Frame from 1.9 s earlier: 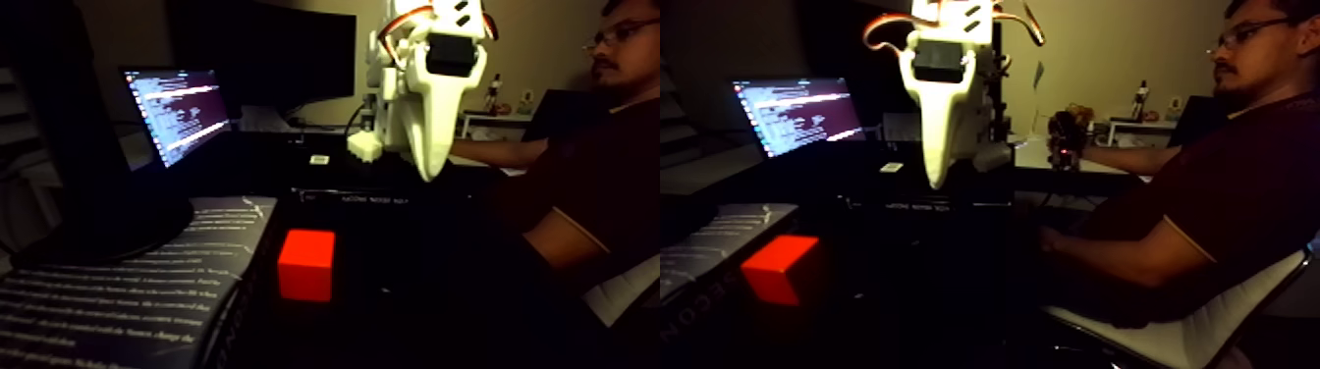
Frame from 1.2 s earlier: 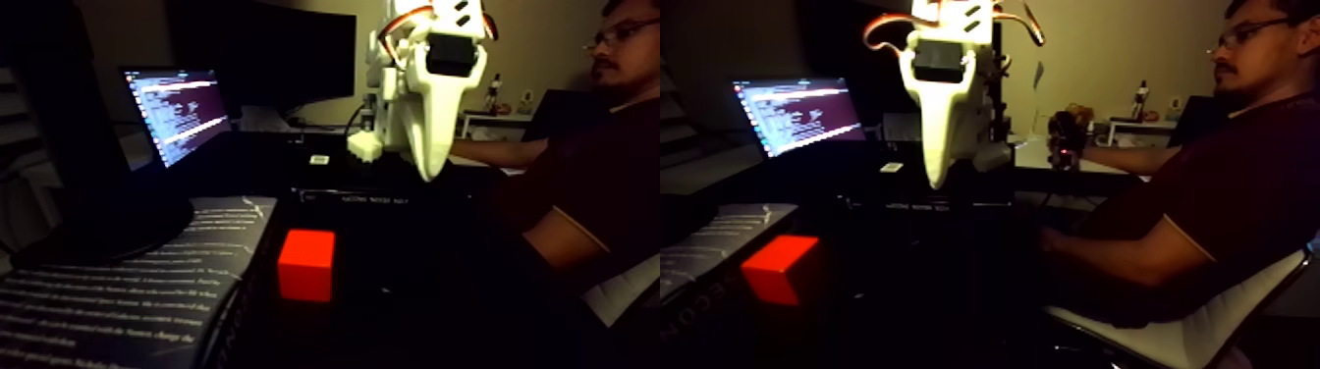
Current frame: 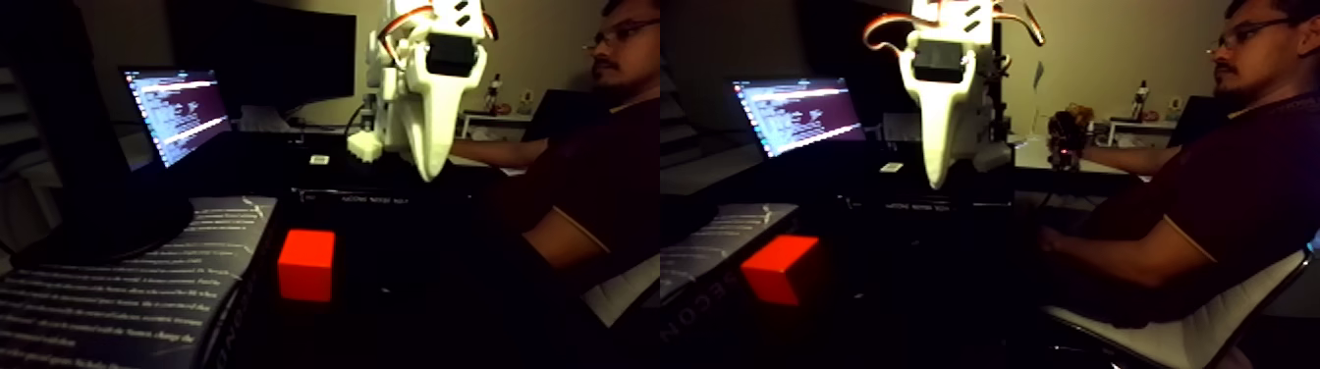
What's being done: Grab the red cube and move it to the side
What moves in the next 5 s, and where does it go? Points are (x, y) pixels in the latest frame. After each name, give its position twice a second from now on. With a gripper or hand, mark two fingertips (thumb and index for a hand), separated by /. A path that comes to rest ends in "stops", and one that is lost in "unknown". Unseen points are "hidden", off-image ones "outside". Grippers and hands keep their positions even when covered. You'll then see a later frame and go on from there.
white robot gripper: (429, 179)/(431, 171) (429, 179)/(431, 171) (429, 179)/(431, 171) (429, 179)/(431, 171) (429, 179)/(431, 171) (426, 168)/(424, 161) (420, 139)/(405, 136) (409, 127)/(386, 124) (380, 182)/(366, 165) (350, 232)/(346, 201) (318, 256)/(324, 214)

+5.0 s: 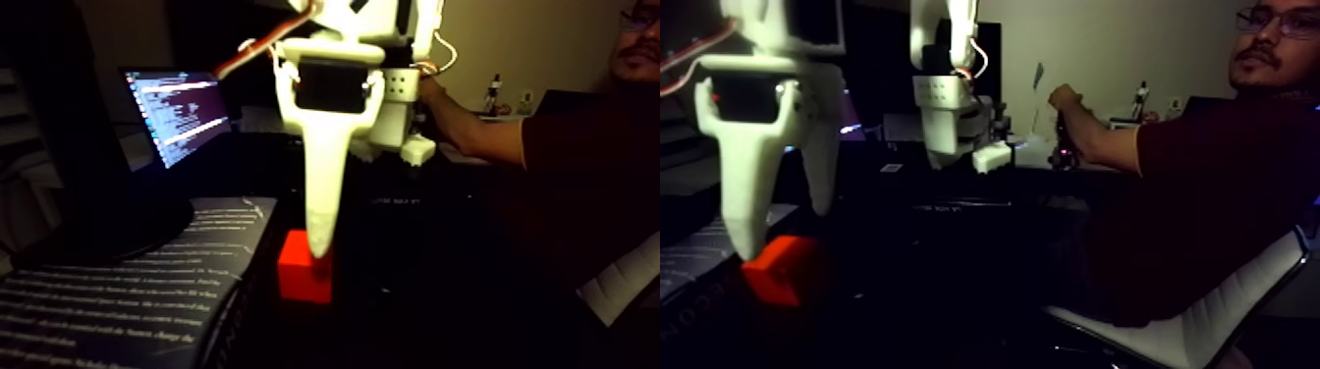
red cube: (305, 266) (305, 266) (305, 266) (305, 266) (305, 266) (305, 266) (306, 267) (307, 268) (311, 252) (316, 225) (322, 198)
white robot gripper: (318, 256)/(324, 214) (334, 266)/(336, 221) (320, 280)/(330, 229) (321, 270)/(330, 220) (305, 286)/(317, 230) (300, 301)/(312, 241) (298, 306)/(311, 246) (297, 310)/(311, 250) (302, 291)/(314, 239) (309, 256)/(319, 217) (317, 222)/(324, 196)

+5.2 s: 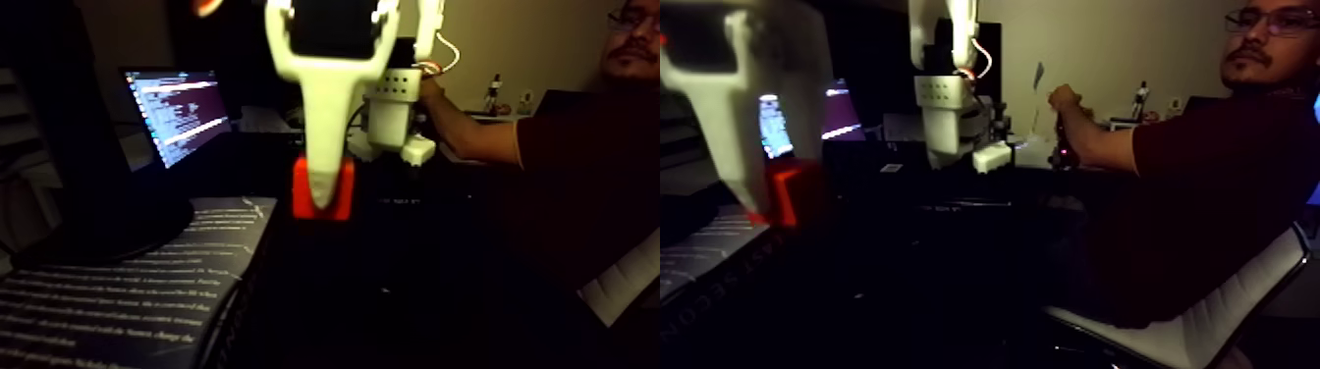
red cube: (324, 188) (261, 152) (226, 191) (218, 208) stops
white robot gripper: (320, 208)/(326, 188) (251, 173)/(273, 153) (209, 215)/(242, 183) (198, 235)/(237, 198) (182, 245)/(235, 200) (175, 247)/(234, 198) (269, 157)/(291, 125) (368, 127)/(377, 113) (423, 144)/(429, 138) (420, 178)/(424, 169) (419, 179)/(423, 170)
human hand on the right: (423, 89)/(423, 78) (421, 88)/(421, 78) (418, 87)/(418, 76) (417, 86)/(417, 76) (417, 85)/(417, 74) (417, 85)/(417, 74) (425, 89)/(427, 79) (435, 110)/(437, 100) (441, 124)/(443, 115) outside outside

